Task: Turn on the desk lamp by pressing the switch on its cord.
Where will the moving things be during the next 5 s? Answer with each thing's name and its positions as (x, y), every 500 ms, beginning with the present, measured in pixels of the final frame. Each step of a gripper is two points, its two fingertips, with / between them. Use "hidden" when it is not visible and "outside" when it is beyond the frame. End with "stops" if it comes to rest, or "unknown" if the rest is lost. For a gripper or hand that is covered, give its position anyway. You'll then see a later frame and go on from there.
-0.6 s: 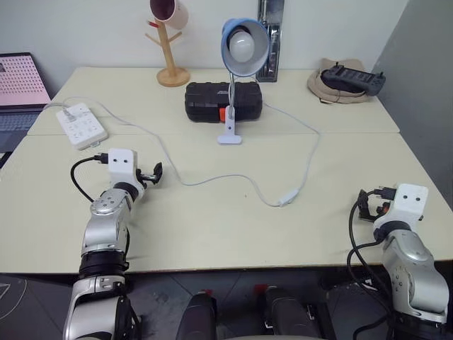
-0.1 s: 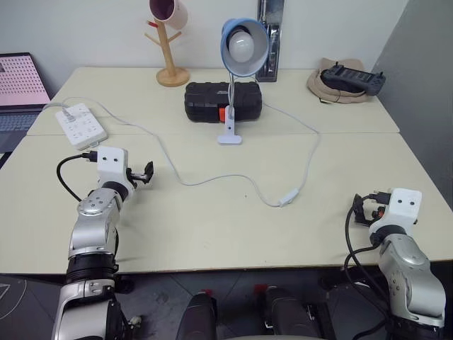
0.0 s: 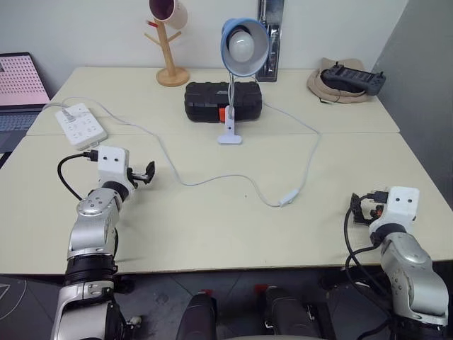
white inline cord switch: (289, 198) (288, 198) (287, 198) (286, 197) (284, 181) (282, 166) (282, 162) (282, 167) stops
left gripper: (119, 164)/(153, 163) (153, 171)/(178, 182) (187, 179)/(203, 201) (214, 187)/(224, 219) (232, 180)/(239, 197) (249, 173)/(254, 176) (265, 165)/(270, 161) (279, 168)/(284, 162) (281, 169)/(285, 164) (280, 166)/(284, 161) (270, 162)/(275, 157)
right gripper: (383, 197)/(354, 195) (349, 191)/(333, 199) (314, 185)/(312, 204) (286, 185)/(294, 208) (286, 180)/(290, 192) (286, 175)/(286, 177) (285, 177)/(283, 175) (285, 181)/(282, 180) stops

